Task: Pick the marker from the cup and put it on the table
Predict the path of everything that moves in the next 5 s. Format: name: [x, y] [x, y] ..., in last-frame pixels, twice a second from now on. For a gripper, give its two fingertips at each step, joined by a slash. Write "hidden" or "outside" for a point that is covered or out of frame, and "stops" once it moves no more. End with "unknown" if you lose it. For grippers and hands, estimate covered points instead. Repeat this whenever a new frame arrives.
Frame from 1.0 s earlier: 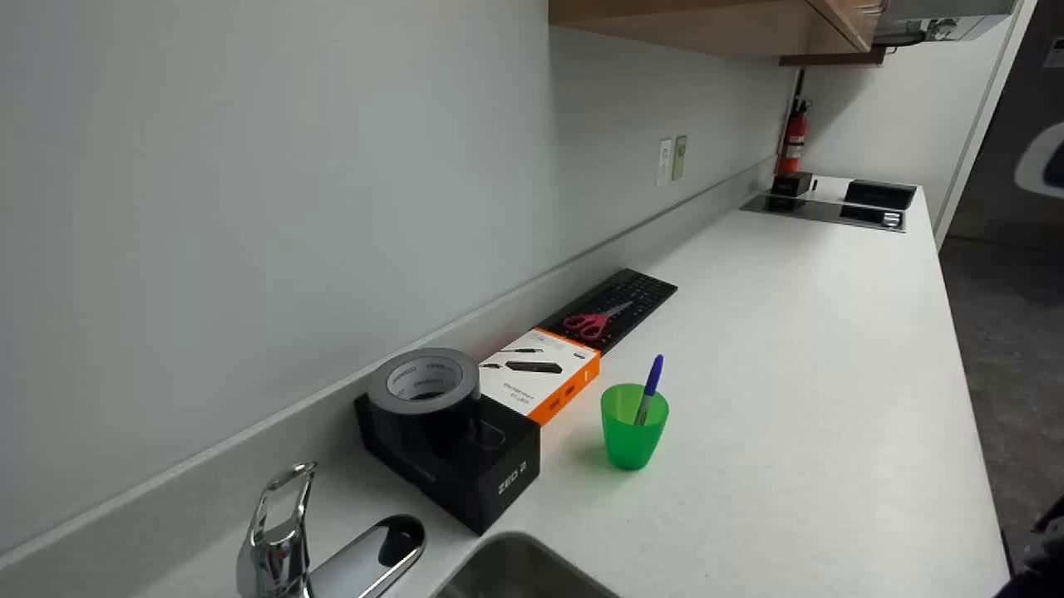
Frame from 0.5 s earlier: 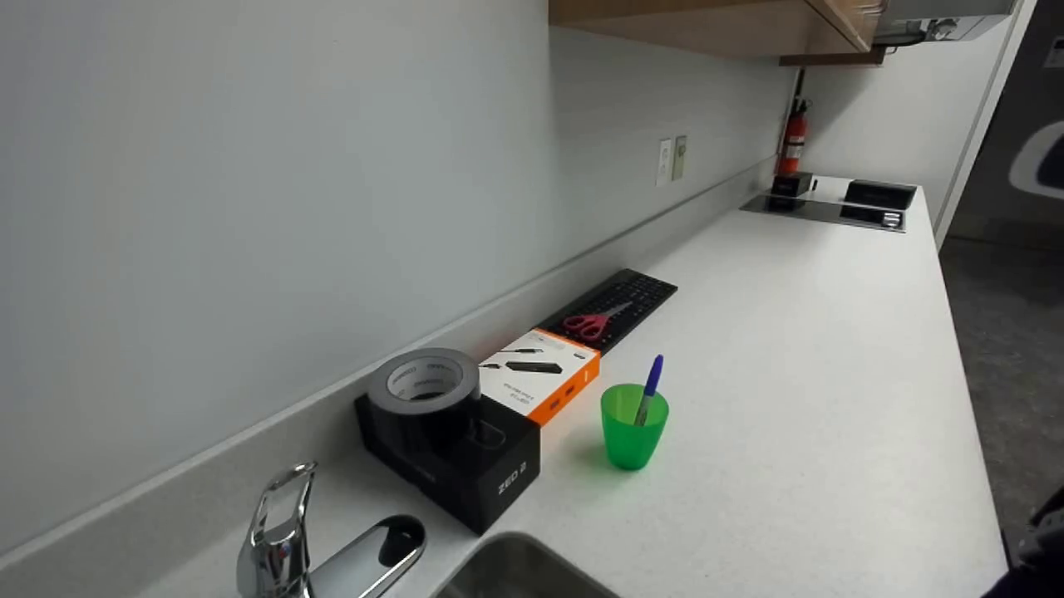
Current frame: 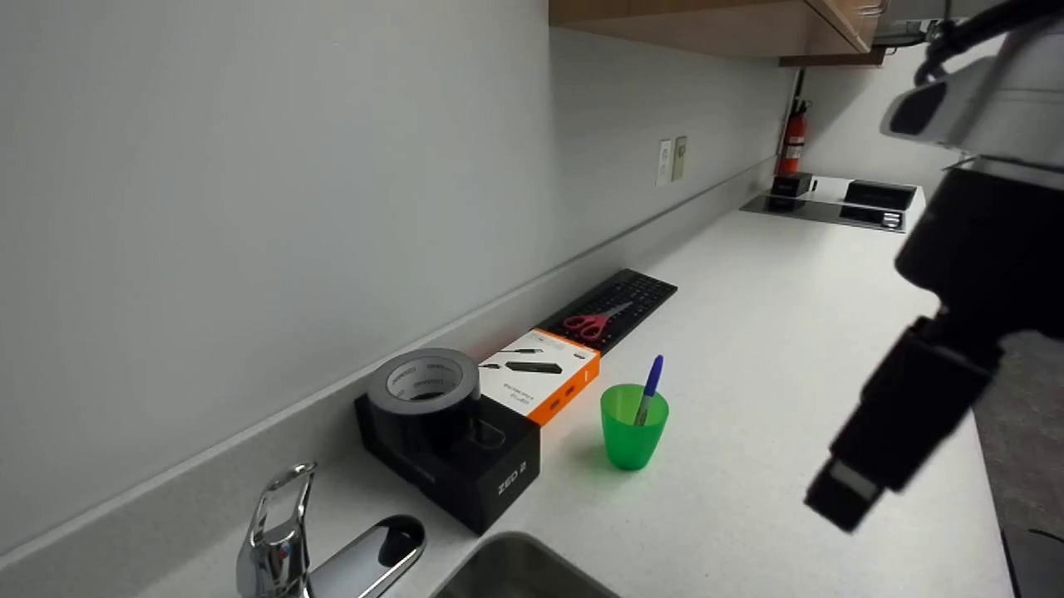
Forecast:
blue-capped marker: [643, 405] [643, 405] [643, 405] [643, 405] [643, 405] [643, 405] [643, 405] [643, 405] [643, 405] [665, 407] [672, 369]
green plastic cup: [633, 427] [633, 427] [633, 427] [633, 427] [633, 427] [633, 427] [633, 427] [633, 427] [633, 427] [674, 433] [678, 435]
gripper: [874, 442]/[830, 508] [794, 360]/[742, 388] [788, 360]/[736, 388] [742, 343]/[691, 368] [706, 358]/[655, 381] [703, 357]/[651, 379] [698, 344]/[645, 356] [695, 351]/[643, 362] [682, 371]/[645, 381] [666, 371]/[658, 374] [666, 333]/[657, 334]

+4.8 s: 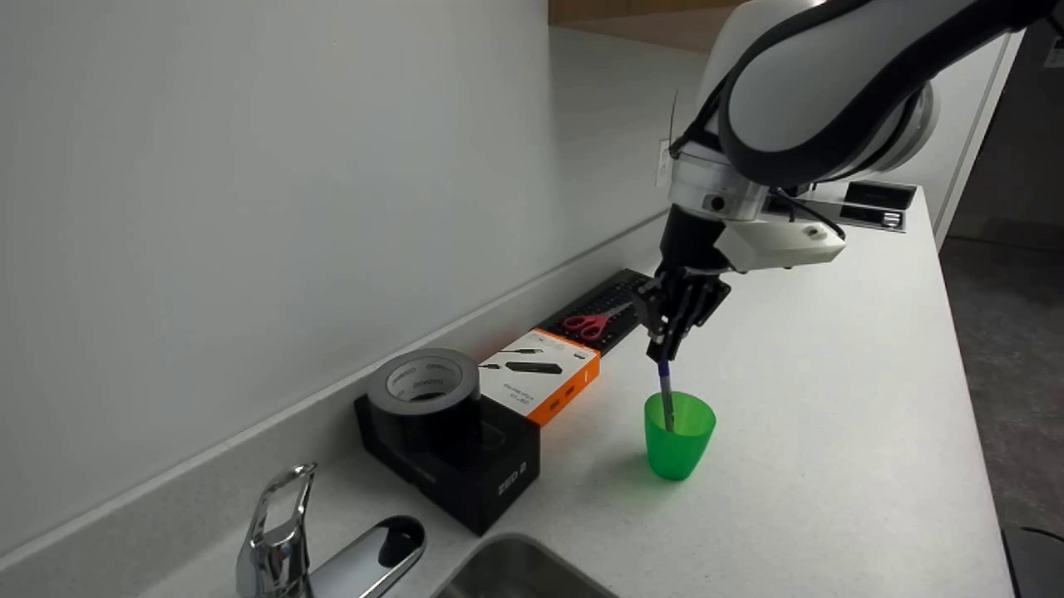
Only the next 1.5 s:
blue-capped marker: [667, 394] [681, 333] [729, 356] [743, 403]
gripper: [666, 355]/[658, 357] [677, 290]/[669, 291] [726, 313]/[718, 316] [727, 374]/[719, 378]

